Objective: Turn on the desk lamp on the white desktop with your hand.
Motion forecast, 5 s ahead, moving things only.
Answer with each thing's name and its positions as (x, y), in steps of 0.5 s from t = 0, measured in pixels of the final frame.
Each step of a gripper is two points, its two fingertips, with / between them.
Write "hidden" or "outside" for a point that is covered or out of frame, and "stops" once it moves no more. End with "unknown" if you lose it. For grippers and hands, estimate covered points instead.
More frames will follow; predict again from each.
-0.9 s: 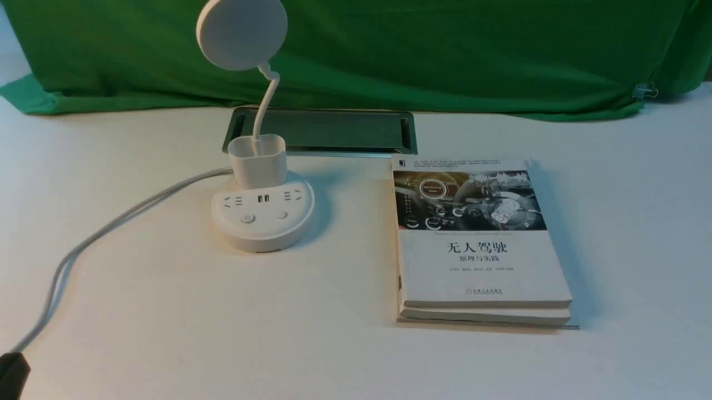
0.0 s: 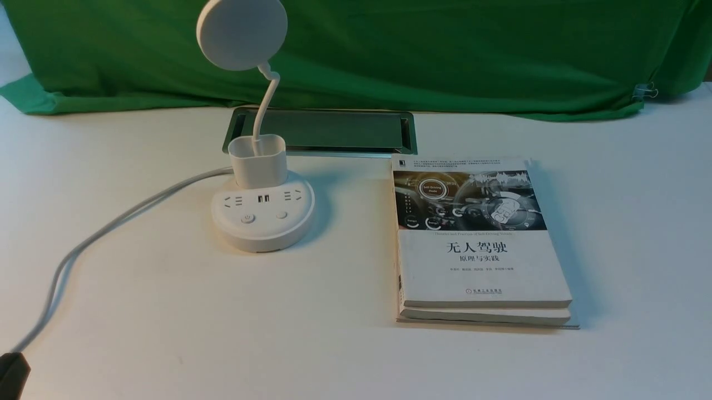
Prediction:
robot's left gripper: (17, 353)/(17, 353) (14, 349)/(14, 349) outside outside (205, 259)/(205, 259) (281, 200)/(281, 200) (290, 193)/(290, 193) (293, 201)/(293, 201) (293, 196)/(293, 196) (242, 219)/(242, 219) (110, 195)/(110, 195)

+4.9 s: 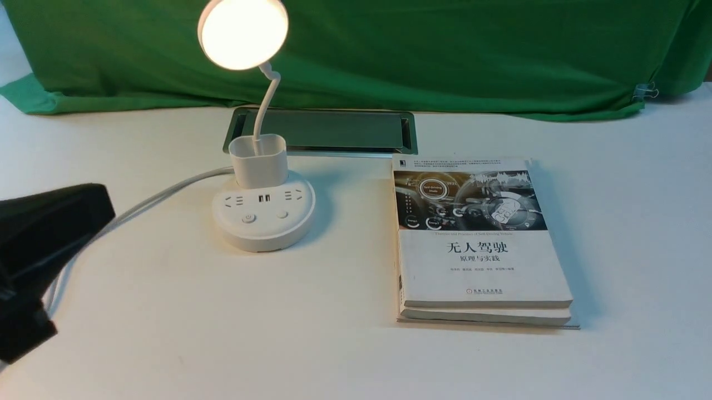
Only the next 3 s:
robot's left gripper: (118, 190)/(118, 190) (103, 191)/(103, 191) outside (15, 349)/(16, 349) stops

